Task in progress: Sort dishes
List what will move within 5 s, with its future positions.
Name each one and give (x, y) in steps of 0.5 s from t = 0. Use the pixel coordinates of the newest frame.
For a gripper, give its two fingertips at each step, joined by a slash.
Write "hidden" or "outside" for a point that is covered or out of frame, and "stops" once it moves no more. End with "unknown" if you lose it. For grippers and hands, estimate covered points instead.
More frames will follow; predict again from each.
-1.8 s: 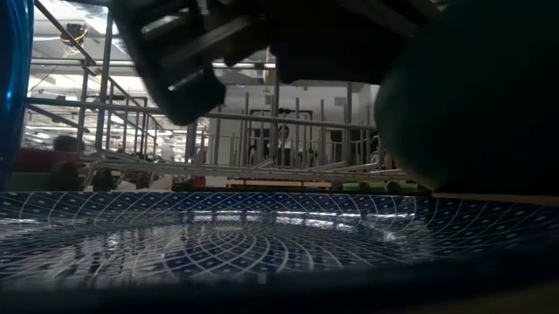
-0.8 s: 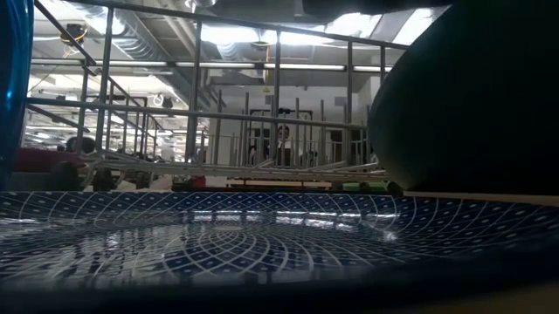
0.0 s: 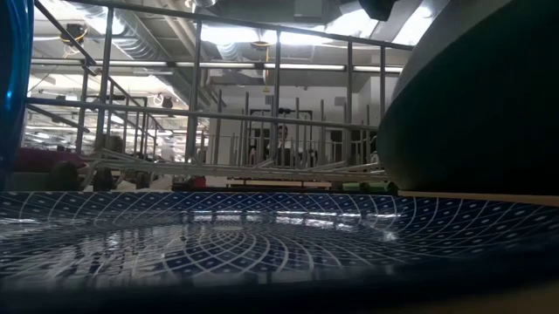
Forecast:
white plate: (485, 83) (485, 83) (485, 83) (485, 83) (484, 82) (478, 78) hidden hidden (467, 70) (469, 68) (478, 57)
green plate: (485, 112) (485, 112) (485, 112) (485, 112) (483, 110) (477, 104) (472, 100) (464, 96) (459, 94) (460, 96) (466, 106)

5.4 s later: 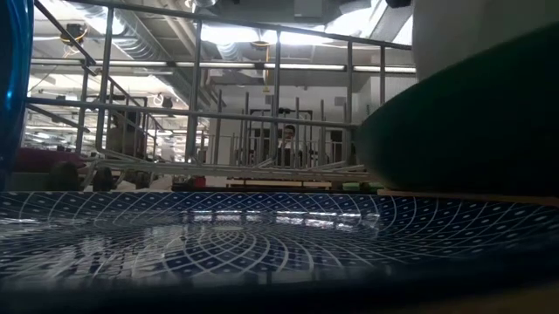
white plate: (493, 39) (516, 12) (492, 7) (467, 12) (349, 40) (321, 101) (318, 103) (309, 102) (309, 119) (309, 126) (309, 126)
robot's left gripper: outside outside outside outside outside (316, 52)/(316, 52) (309, 52)/(310, 52) (299, 51)/(299, 51) (302, 81)/(302, 81) (303, 90)/(308, 83) (297, 87)/(310, 78)

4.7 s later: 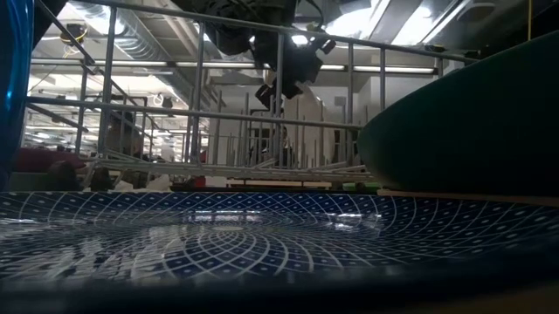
robot's left gripper: (303, 90)/(312, 80) (295, 84)/(309, 77) (299, 69)/(315, 62) outside outside outside outside outside stops

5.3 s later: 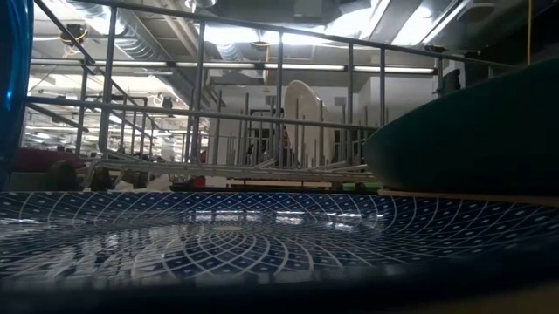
green plate: (480, 137) (463, 105) (450, 88) (444, 85) (439, 83) (434, 83) (436, 80) (446, 76) (457, 72) (467, 62) (478, 41)
robot's left gripper: outside outside outside outside outside (450, 40)/(444, 40) (449, 38)/(448, 38) (448, 36)/(448, 36) outside outside outside

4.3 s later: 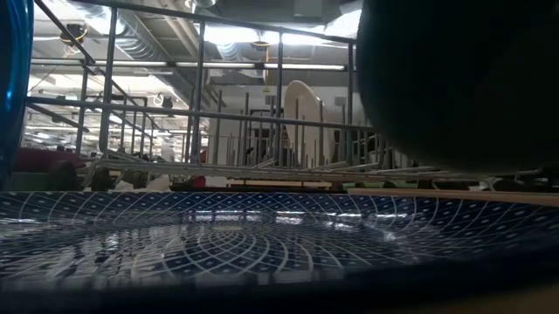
green plate: (463, 70) (474, 50) (485, 29) (476, 19) (362, 65) (325, 92) (321, 101) (318, 111) (316, 116) stops
robot's left gripper: outside outside outside outside (347, 15)/(347, 15) (322, 39)/(322, 39) (321, 60)/(321, 60) (322, 74)/(324, 70) (321, 74)/(326, 65) stops

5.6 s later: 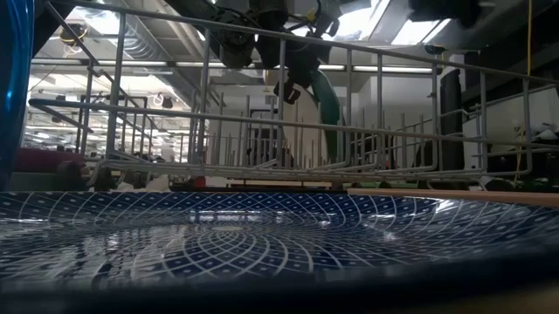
robot's left gripper: (319, 74)/(326, 63) (320, 73)/(326, 63) (320, 74)/(326, 63) (321, 73)/(328, 62) (322, 73)/(328, 62) (321, 74)/(329, 64) (322, 74)/(330, 64) (322, 74)/(329, 64) (320, 76)/(326, 65) (320, 77)/(325, 66) (309, 81)/(314, 70)
robot's right gripper: (408, 1)/(408, 13) (354, 58)/(357, 66) (338, 89)/(341, 97) (339, 88)/(342, 97) (333, 99)/(336, 107) (333, 109)/(337, 116) (334, 113)/(339, 118) (341, 116)/(347, 123) (347, 92)/(354, 98) (340, 80)/(346, 86) (337, 93)/(344, 99)

